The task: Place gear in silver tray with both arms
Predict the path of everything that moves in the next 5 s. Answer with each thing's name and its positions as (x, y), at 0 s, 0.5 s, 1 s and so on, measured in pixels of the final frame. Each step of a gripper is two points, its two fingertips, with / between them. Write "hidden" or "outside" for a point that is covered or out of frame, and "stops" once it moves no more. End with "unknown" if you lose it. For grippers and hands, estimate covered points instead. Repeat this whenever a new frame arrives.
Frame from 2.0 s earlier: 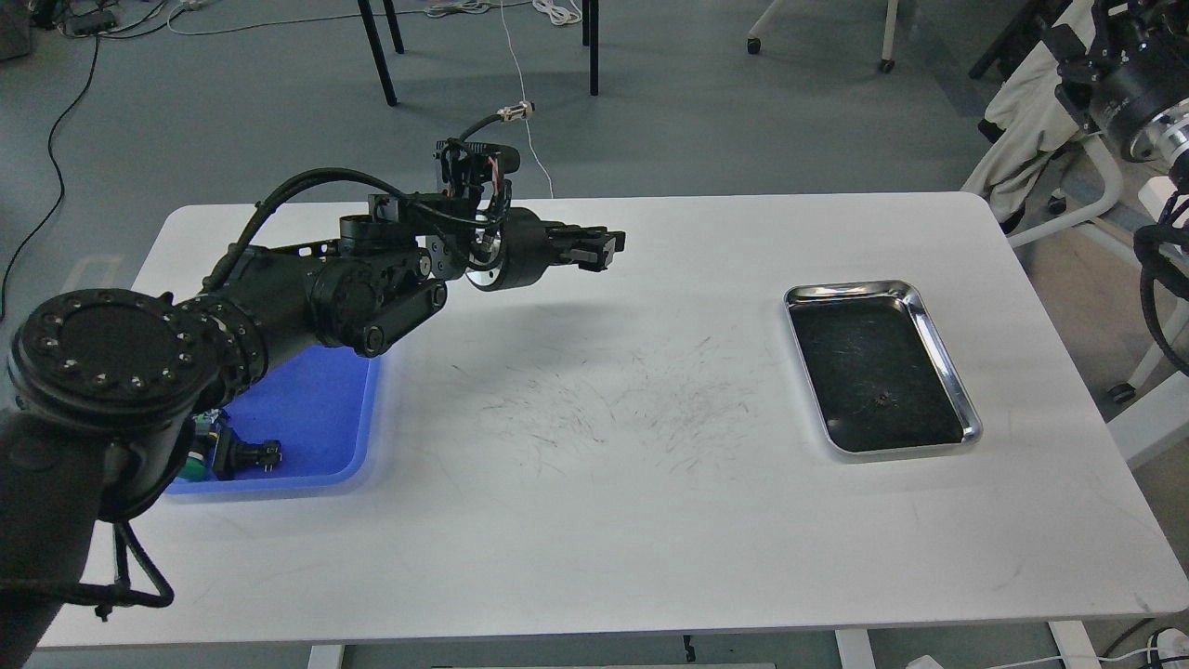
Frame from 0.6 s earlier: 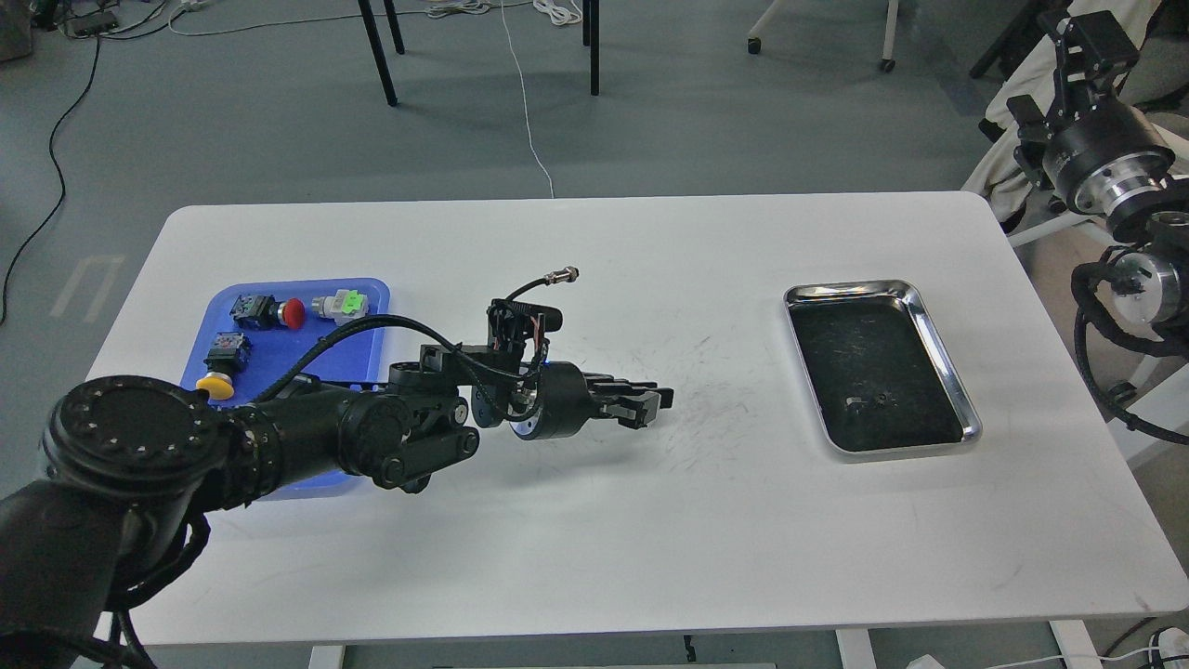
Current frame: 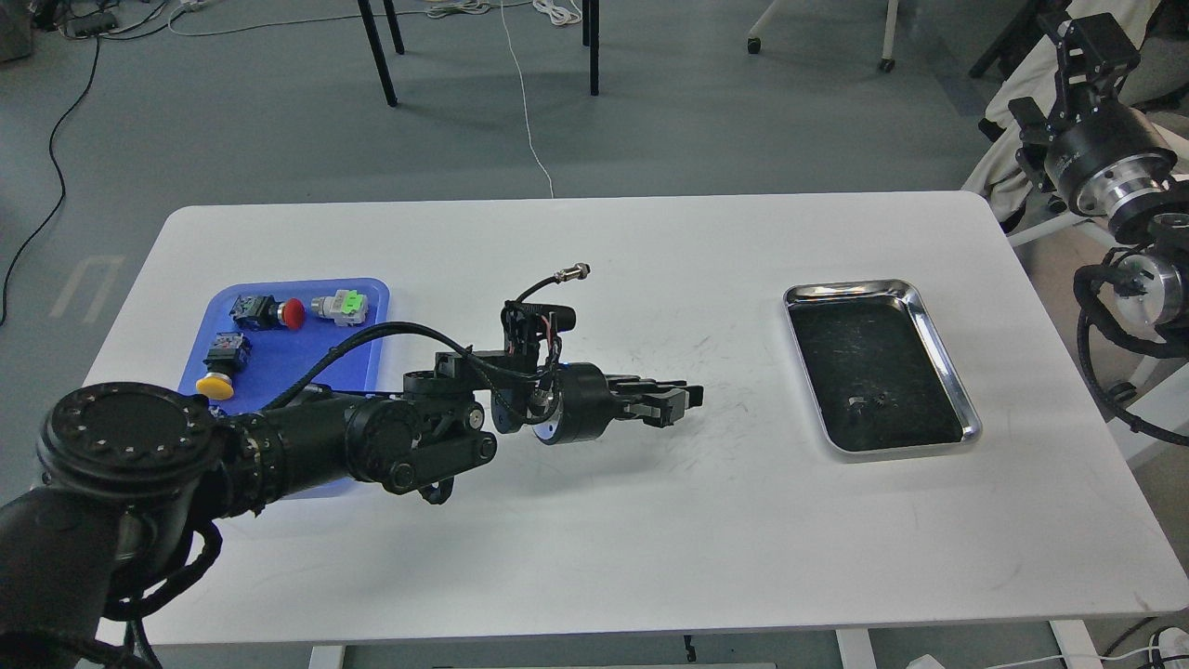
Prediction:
small black gear: (693, 396) (702, 396) (726, 440) (749, 484) (752, 491) (752, 491) (752, 491) (752, 491) hidden hidden hidden
robot's left gripper: (696, 392)/(693, 392) (713, 393)/(695, 390) (717, 392)/(689, 388) (710, 313)/(669, 317) (599, 176)/(565, 202) (359, 90)/(340, 133) (241, 119)/(232, 173) (209, 121)/(203, 178) (199, 130)/(195, 188) (194, 135)/(190, 194) (192, 140)/(188, 199)
robot's right gripper: (1056, 20)/(1024, 98) (1054, 23)/(1023, 100) (1052, 23)/(1022, 100) (1008, 31)/(992, 104) outside/(931, 40) (739, 15)/(782, 55) (635, 220)/(688, 189) (645, 386)/(675, 318) (716, 458)/(730, 386) (744, 500)/(754, 434) (741, 514)/(749, 452)

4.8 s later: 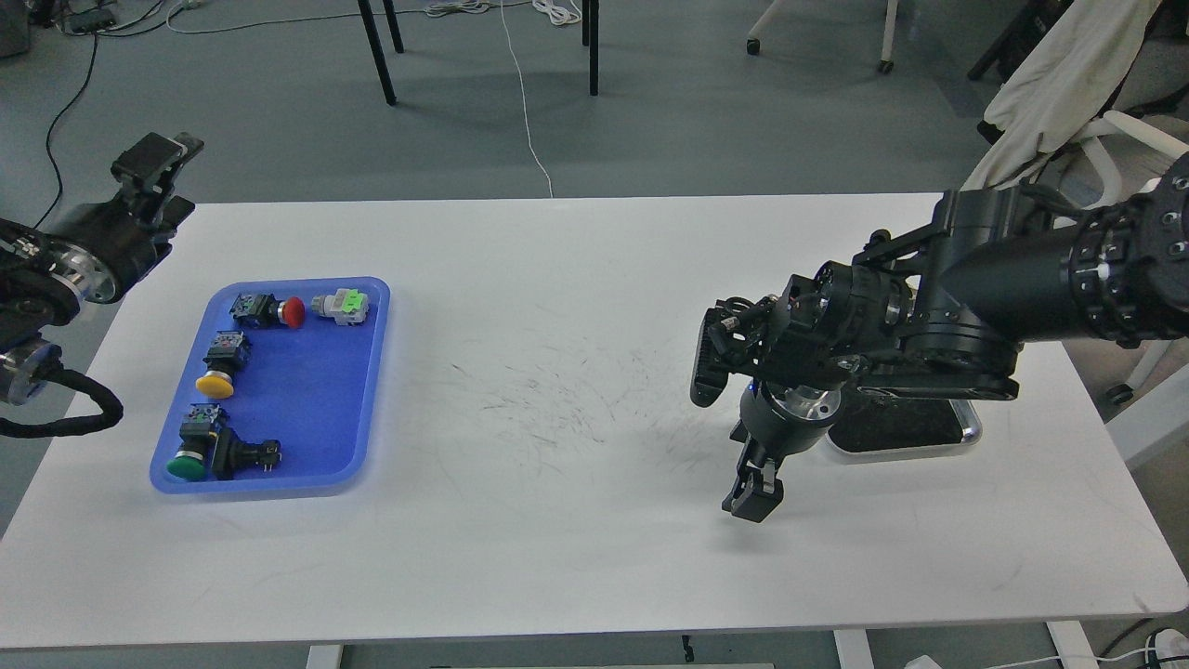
small black gear: hidden hidden hidden hidden hidden hidden hidden (752, 491) (750, 492) (753, 472) (790, 404)
robot's right gripper: (739, 509)/(747, 446) (750, 516)/(755, 458) (752, 515)/(756, 463) (748, 513)/(751, 466) (751, 509)/(753, 469) (749, 518)/(751, 481) (784, 509)/(785, 475) (765, 511)/(765, 480) (754, 505)/(754, 485) (758, 494)/(757, 481) (790, 412)/(791, 406)

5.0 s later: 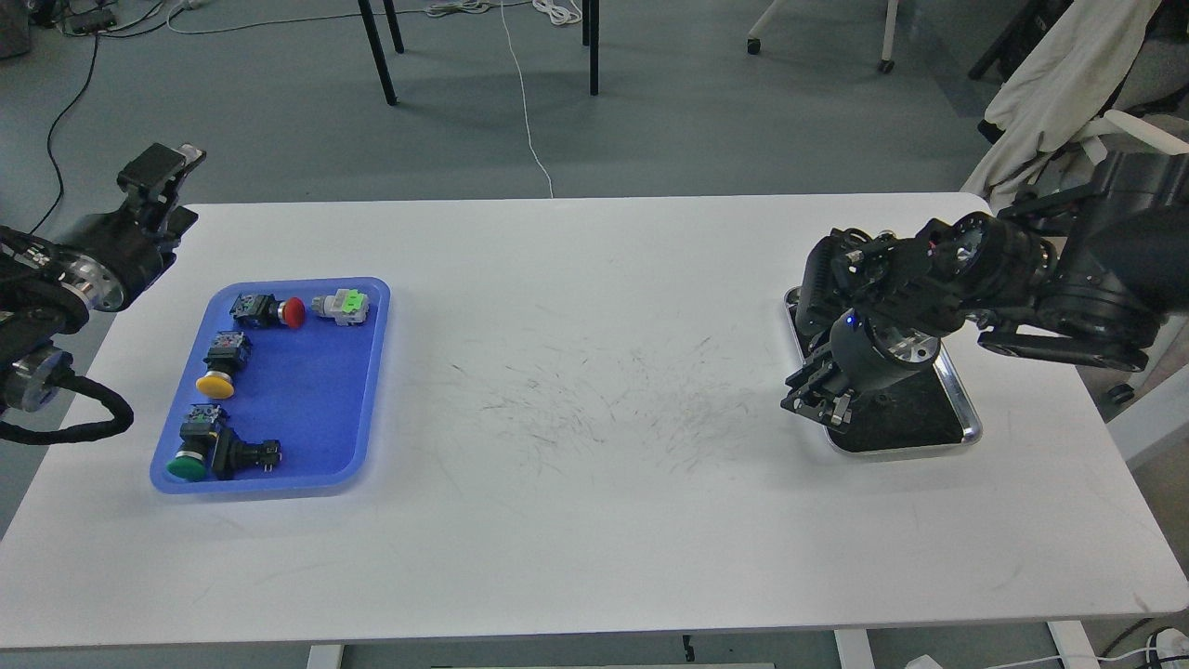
small black gear: (791, 401) (843, 327) (891, 329) (873, 344) (851, 346) stops
robot's left gripper: (194, 149)/(191, 208) (198, 158)/(194, 217) (199, 160)/(196, 219) (199, 165)/(195, 223) (198, 164)/(194, 222) (196, 169)/(192, 227) (184, 161)/(190, 222) (200, 128)/(222, 195) (200, 62)/(243, 134) (210, 48)/(266, 120) (255, 54)/(302, 131)
robot's right gripper: (793, 410)/(794, 404) (853, 326)/(855, 322) (893, 330)/(896, 326) (880, 350)/(888, 340) (850, 353)/(879, 321) (789, 219)/(845, 202) outside/(901, 30) outside/(956, 41) (934, 23)/(932, 93) (941, 12)/(899, 91) (935, 35)/(893, 113)

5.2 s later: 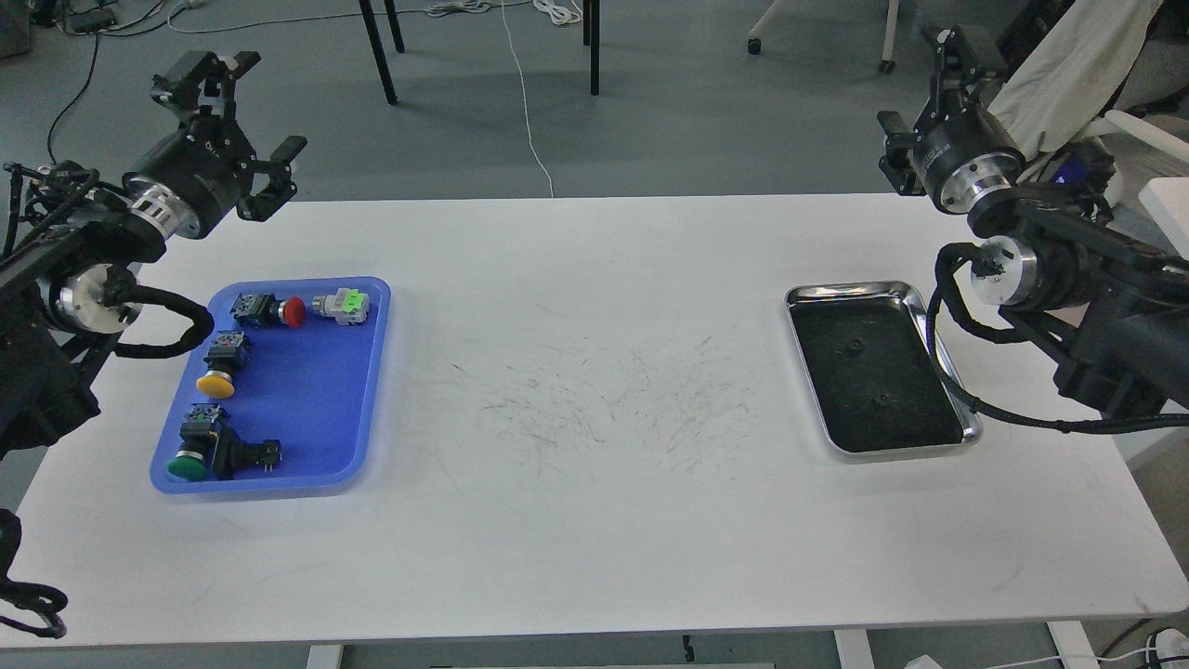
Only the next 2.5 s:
robot's left gripper: (252, 58)/(299, 135) (310, 79)/(358, 150) (297, 87)/(344, 157) (301, 95)/(353, 163) (293, 101)/(338, 171) (282, 108)/(320, 180)
robot's right gripper: (934, 31)/(891, 109) (934, 26)/(886, 104) (931, 29)/(883, 106) (927, 28)/(875, 104) (952, 22)/(889, 95) (926, 38)/(863, 109)

